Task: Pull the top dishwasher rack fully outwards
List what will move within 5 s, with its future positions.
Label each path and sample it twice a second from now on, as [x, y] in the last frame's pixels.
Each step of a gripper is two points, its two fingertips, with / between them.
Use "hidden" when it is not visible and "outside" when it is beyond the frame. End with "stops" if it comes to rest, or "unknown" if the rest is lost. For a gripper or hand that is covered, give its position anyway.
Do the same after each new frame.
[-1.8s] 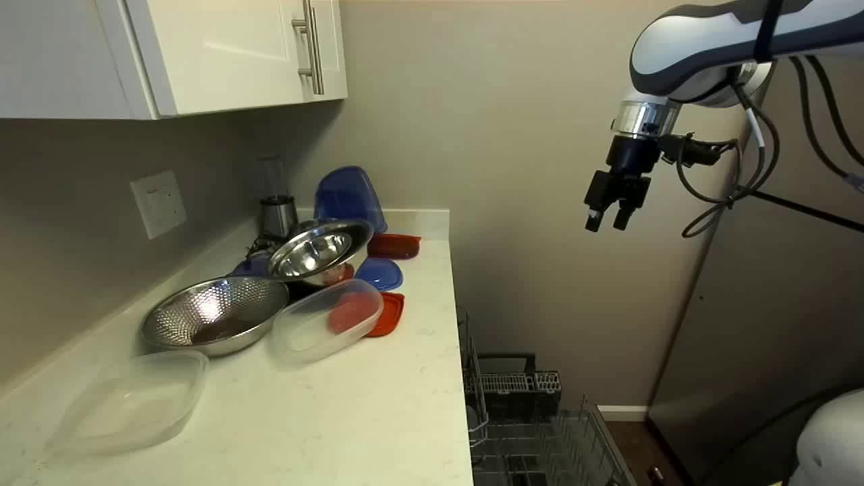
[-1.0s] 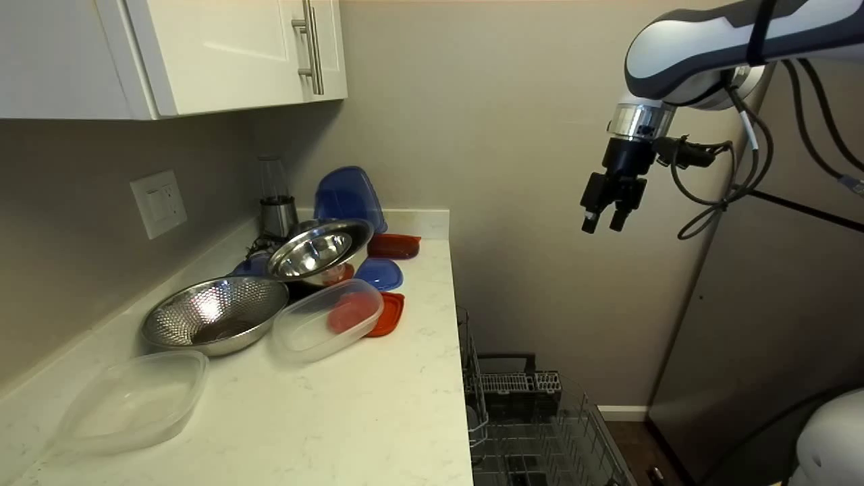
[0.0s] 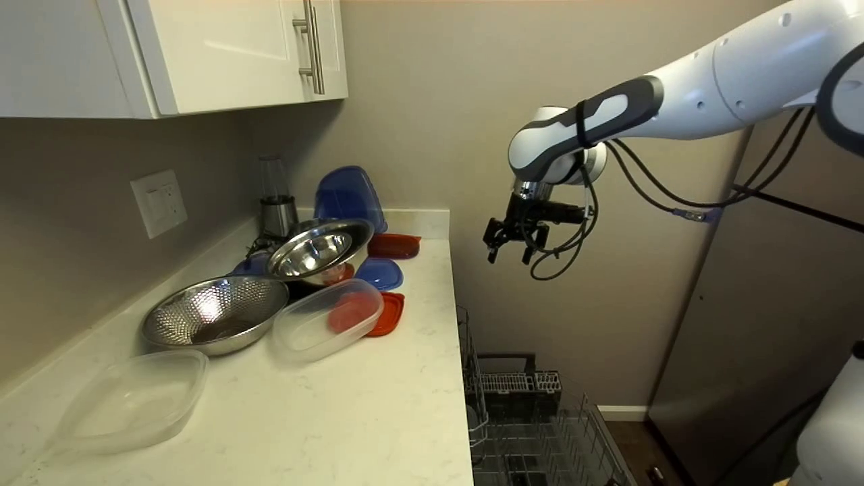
wire dishwasher rack with dishes: [404, 387] [404, 387] [404, 387] [404, 387] [404, 387] [404, 387] [404, 387] [404, 387] [404, 387] [409, 387] [440, 388]
gripper: [525, 262]/[493, 261] [507, 289]/[477, 286] [504, 297]/[474, 295] [504, 298]/[474, 296] [507, 328]/[477, 321] [496, 347]/[468, 337] [490, 360]/[463, 350] [487, 366]/[460, 357] [496, 367]/[468, 360] [504, 368]/[476, 362] [535, 375]/[506, 368]

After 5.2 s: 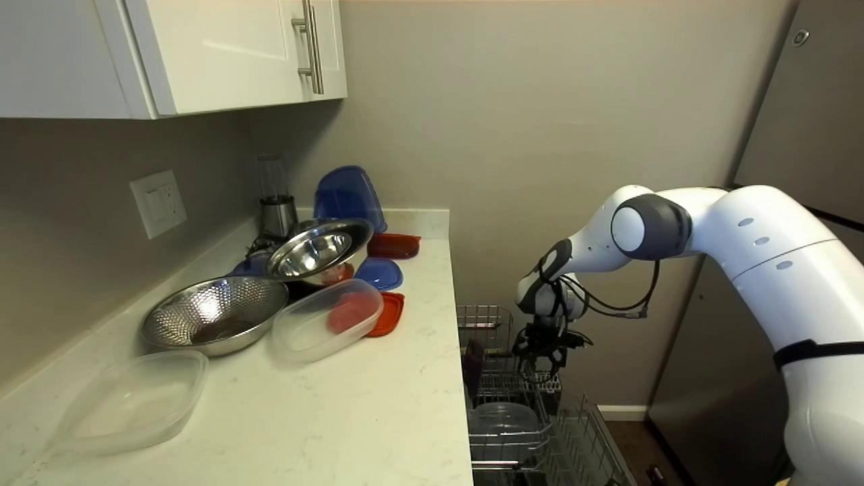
wire dishwasher rack with dishes: [456, 389] [473, 389] [490, 390] [491, 390] [491, 390] [491, 390] [491, 390] [491, 390] [493, 390] [502, 390] [519, 391]
gripper: [551, 377]/[522, 369] [570, 375]/[541, 367] [590, 368]/[559, 361] [577, 361]/[546, 358] [560, 364]/[530, 363] [558, 365]/[528, 363] [563, 364]/[533, 361] [586, 363]/[555, 361] [585, 369]/[554, 367] [600, 371]/[570, 368] [621, 363]/[591, 359]

